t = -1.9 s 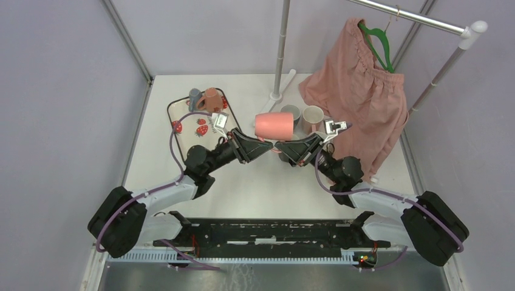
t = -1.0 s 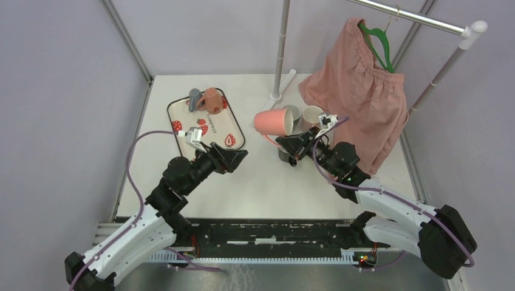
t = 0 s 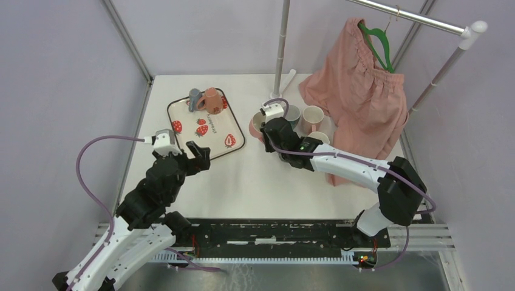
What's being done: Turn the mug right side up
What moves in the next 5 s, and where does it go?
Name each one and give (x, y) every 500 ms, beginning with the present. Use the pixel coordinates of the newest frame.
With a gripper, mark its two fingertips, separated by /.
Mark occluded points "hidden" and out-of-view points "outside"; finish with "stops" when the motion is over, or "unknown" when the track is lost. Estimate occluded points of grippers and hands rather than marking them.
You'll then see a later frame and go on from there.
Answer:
robot's left gripper: (187, 153)/(208, 148) (187, 155)/(209, 150) (187, 155)/(209, 150) (187, 155)/(209, 150) (188, 155)/(210, 150) (188, 155)/(211, 150) (195, 155)/(218, 154) (205, 140)/(230, 141) (211, 117)/(235, 121) (169, 112)/(190, 109) (173, 109)/(190, 106)
robot's right gripper: (266, 137)/(267, 136) (265, 139)/(266, 139) (265, 143)/(266, 142) (269, 143)/(270, 142) (267, 143)/(271, 141) (265, 140)/(271, 137) (271, 129)/(277, 126) (287, 143)/(294, 139) (292, 159)/(298, 155) (293, 163)/(300, 159) (292, 167)/(298, 163)

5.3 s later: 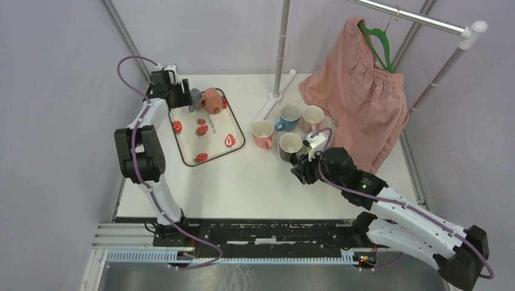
small grey-blue mug: (195, 99) (195, 99) (196, 99) (196, 99) (196, 101) (196, 103) (197, 114) (198, 125) (206, 124) (214, 124) (227, 129)
pink floral mug: (212, 100) (212, 100) (212, 101) (212, 101) (212, 102) (212, 103) (215, 109) (218, 114) stops
robot's left gripper: (177, 103)/(192, 100) (183, 102)/(196, 100) (186, 102)/(197, 101) (193, 105)/(197, 105) (196, 106)/(198, 106) (196, 111)/(199, 111) (200, 120)/(202, 120) (196, 131)/(198, 131) (194, 131)/(196, 131) (213, 134)/(216, 134) (242, 144)/(243, 144)
robot's right gripper: (292, 169)/(298, 165) (290, 170)/(296, 166) (290, 170)/(296, 166) (290, 171)/(296, 167) (290, 171)/(296, 167) (291, 173)/(296, 169) (291, 175)/(297, 171) (292, 176)/(297, 172) (292, 176)/(297, 172) (289, 175)/(294, 171) (280, 174)/(286, 171)

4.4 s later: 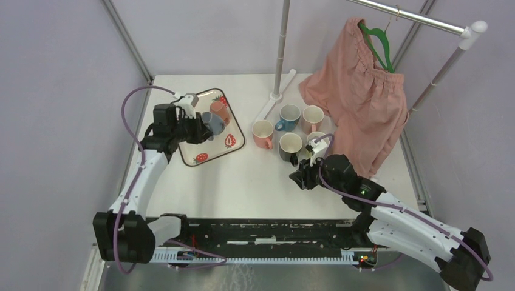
small grey-blue mug: (212, 124) (225, 128) (238, 133) (232, 132) (220, 130) (216, 129) (217, 131) (216, 138) stops
robot's left gripper: (210, 133)/(212, 133) (239, 144)/(240, 144) (246, 142)/(247, 142) (237, 139)/(238, 139) (227, 140)/(228, 139) (222, 133)/(223, 133) (224, 135)/(225, 135) (221, 141)/(224, 140) (218, 144)/(223, 142) (203, 146)/(211, 141) (192, 113)/(205, 110)
robot's right gripper: (290, 175)/(295, 172) (281, 174)/(288, 170) (275, 172)/(280, 170) (276, 172)/(281, 170) (279, 174)/(284, 172) stops

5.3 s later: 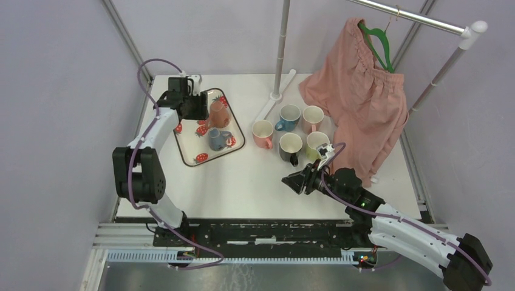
pink floral mug: (218, 114) (218, 114) (218, 114) (217, 113) (214, 114) (224, 117) (245, 121) (267, 125) (277, 127) (278, 127) (281, 130)
robot's left gripper: (196, 115)/(208, 116) (201, 114)/(212, 117) (208, 117)/(217, 120) (211, 118)/(214, 119) (209, 117)/(212, 118) (202, 107)/(205, 108) (219, 103)/(222, 104) (262, 131)/(264, 132) (272, 136)/(273, 137) (273, 136)/(274, 137) (279, 144)/(280, 145)
robot's right gripper: (282, 179)/(288, 176) (283, 180)/(289, 177) (282, 182)/(288, 178) (281, 181)/(287, 178) (281, 181)/(288, 178) (282, 181)/(288, 178) (282, 181)/(288, 177) (281, 174)/(287, 171) (285, 166)/(290, 162) (286, 158)/(288, 154) (283, 150)/(283, 146)

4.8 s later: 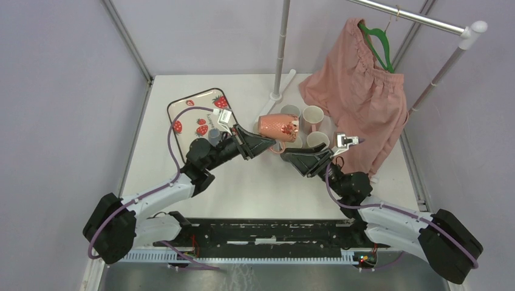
pink floral mug: (278, 129) (284, 133) (286, 134) (285, 135) (285, 139) (286, 145) (290, 153) (299, 163) (305, 167) (308, 169) (311, 170)
robot's left gripper: (274, 139)/(275, 140) (281, 145)/(282, 146) (281, 143)/(282, 144) (281, 145)/(282, 147) (270, 145)/(275, 148) (234, 149)/(247, 150) (219, 149)/(236, 150) (214, 150)/(231, 151) stops
robot's right gripper: (285, 153)/(285, 149) (282, 149)/(281, 146) (281, 149)/(281, 148) (282, 150)/(283, 149) (284, 152)/(284, 151) (290, 150)/(291, 149) (293, 166)/(295, 165) (305, 177)/(307, 176) (308, 179)/(310, 178) (314, 183)/(316, 182) (314, 182)/(316, 181)

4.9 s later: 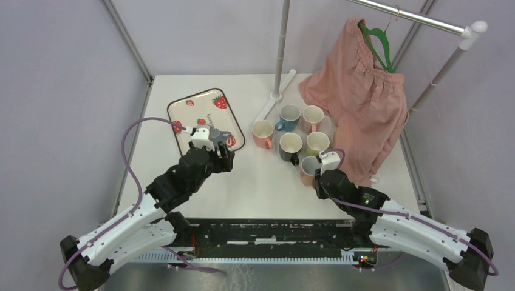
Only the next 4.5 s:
robot's left gripper: (216, 151)/(233, 152) (216, 151)/(233, 152) (216, 152)/(234, 153) (216, 152)/(234, 153) (216, 155)/(234, 156) (210, 153)/(229, 153) (209, 148)/(231, 142) (214, 143)/(232, 130) (225, 144)/(237, 127) (226, 148)/(233, 129)
robot's right gripper: (314, 182)/(317, 182) (313, 182)/(316, 181) (311, 180)/(314, 179) (308, 176)/(311, 176) (308, 175)/(312, 174) (310, 176)/(317, 174) (311, 173)/(318, 170) stops

